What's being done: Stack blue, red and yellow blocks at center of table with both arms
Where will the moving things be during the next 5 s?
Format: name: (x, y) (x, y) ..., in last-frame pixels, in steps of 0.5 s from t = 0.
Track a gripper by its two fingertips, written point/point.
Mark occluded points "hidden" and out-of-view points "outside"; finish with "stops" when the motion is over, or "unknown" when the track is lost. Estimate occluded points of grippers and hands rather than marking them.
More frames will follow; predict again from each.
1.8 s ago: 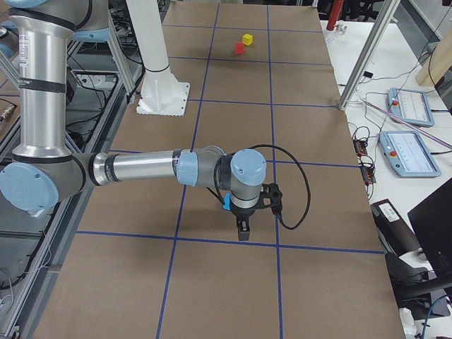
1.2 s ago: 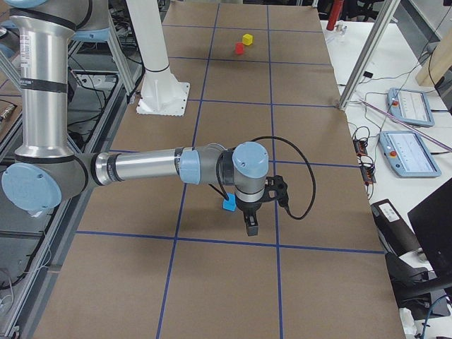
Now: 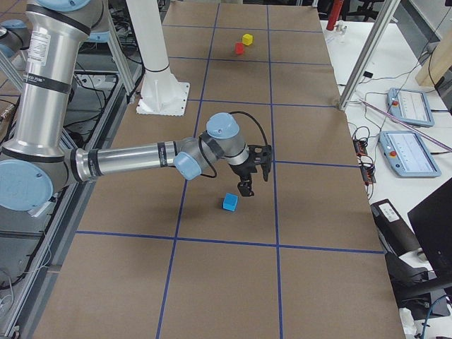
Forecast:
blue block: (230, 202) (230, 202) (230, 202) (230, 202) (245, 178) (261, 153) (261, 135) (258, 118) (254, 102) stops
robot's right gripper: (255, 174)/(253, 196) (243, 177)/(237, 194) (241, 189)/(236, 206) (238, 194)/(234, 209) (241, 189)/(240, 198) (263, 150)/(266, 158) (270, 111)/(271, 118) (263, 98)/(263, 104) (257, 95)/(257, 104) (266, 89)/(265, 100) (292, 91)/(294, 105)

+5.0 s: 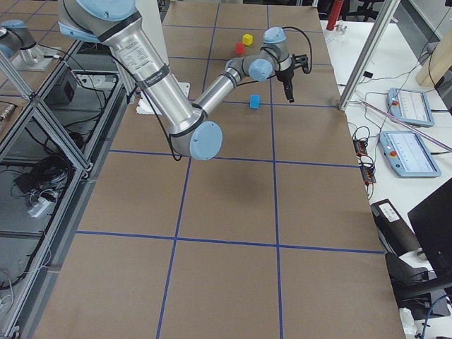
red block: (239, 48) (239, 48) (239, 48) (239, 48) (239, 48) (240, 49) (249, 60) (258, 71) (261, 80) (258, 87) (256, 92)
robot's left gripper: outside outside/(266, 0) (258, 27)/(257, 33) (245, 42)/(244, 49) (241, 45)/(240, 52) (240, 48)/(238, 52) (249, 48)/(248, 53) (263, 64)/(261, 69) (261, 84)/(260, 90) (257, 89)/(257, 95) (257, 90)/(256, 96)
robot's right gripper: (290, 89)/(291, 102) (299, 131)/(307, 148) (287, 165)/(296, 186) (285, 170)/(293, 191) (285, 170)/(293, 192) (285, 170)/(294, 191) (285, 171)/(293, 193) (284, 173)/(292, 195) stops

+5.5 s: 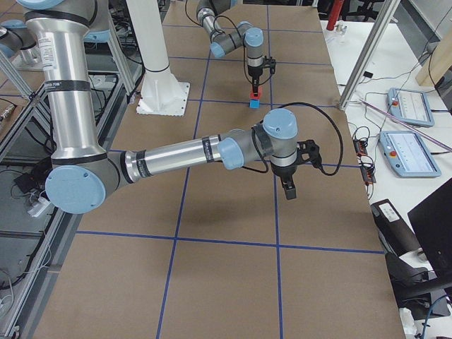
robot's left gripper: (256, 91)/(256, 97) (256, 91)/(256, 97) (256, 92)/(255, 97) (256, 90)/(255, 98) (260, 77)/(258, 86) (262, 49)/(257, 57) (253, 34)/(246, 40) (248, 31)/(241, 36) (250, 36)/(244, 41) (252, 37)/(246, 42) (252, 39)/(248, 42)

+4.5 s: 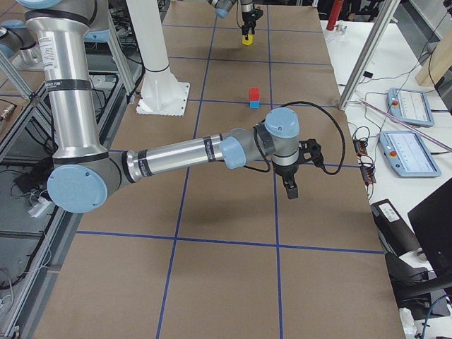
yellow block: (247, 40) (249, 38) (252, 38) (263, 42) (260, 58) (256, 74) (254, 83) stops
robot's left gripper: (252, 37)/(246, 42) (252, 39)/(248, 42) (256, 37)/(253, 41) (267, 41)/(265, 45) (265, 62)/(265, 67) (261, 75)/(261, 81) (258, 80)/(258, 86) (258, 81)/(258, 87) (257, 79)/(257, 89) (264, 62)/(263, 72) (278, 19)/(273, 27)
robot's right gripper: (284, 175)/(291, 196) (284, 174)/(292, 196) (284, 174)/(292, 196) (284, 174)/(292, 196) (284, 175)/(292, 196) (284, 174)/(292, 196) (285, 174)/(292, 196) (285, 174)/(292, 196) (284, 174)/(292, 196) (284, 176)/(291, 198) (269, 192)/(274, 215)

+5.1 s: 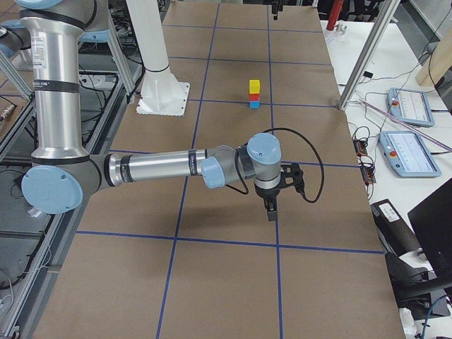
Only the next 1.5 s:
robot's left gripper: (280, 12)/(275, 20) outside outside/(252, 2) outside/(250, 3)
robot's right gripper: (267, 194)/(272, 217) (272, 195)/(275, 219) (274, 199)/(275, 224) (269, 204)/(270, 228)

